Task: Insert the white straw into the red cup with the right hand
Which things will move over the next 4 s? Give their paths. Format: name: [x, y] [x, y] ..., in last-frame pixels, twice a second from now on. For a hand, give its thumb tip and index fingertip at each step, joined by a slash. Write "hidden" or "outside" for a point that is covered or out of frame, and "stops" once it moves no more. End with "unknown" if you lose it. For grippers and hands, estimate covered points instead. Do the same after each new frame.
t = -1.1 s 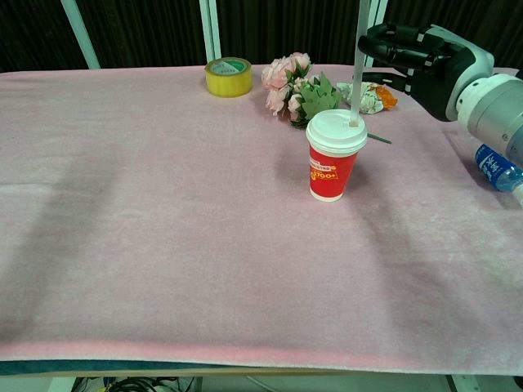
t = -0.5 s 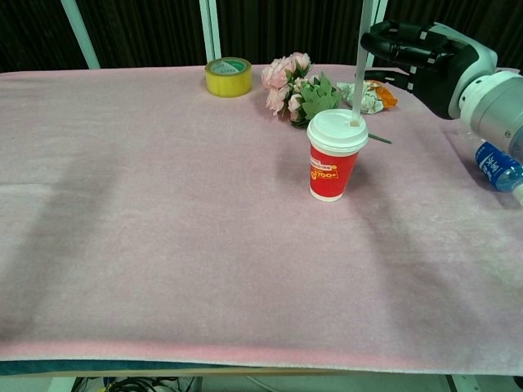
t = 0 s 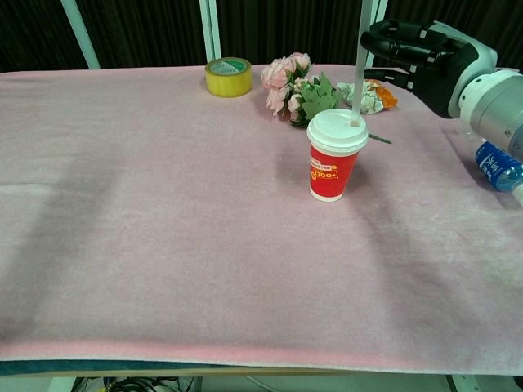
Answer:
white straw: [363, 45] [363, 52] [362, 80] [359, 105] [355, 122] [352, 131] [349, 136] stops
right robot hand: [363, 40]/[369, 33] [363, 48]/[369, 41] [362, 77]/[367, 68] [361, 100]/[363, 90] [360, 117]/[360, 105] [360, 124]/[357, 111] [365, 118]/[362, 94] [420, 106]/[419, 53] outside

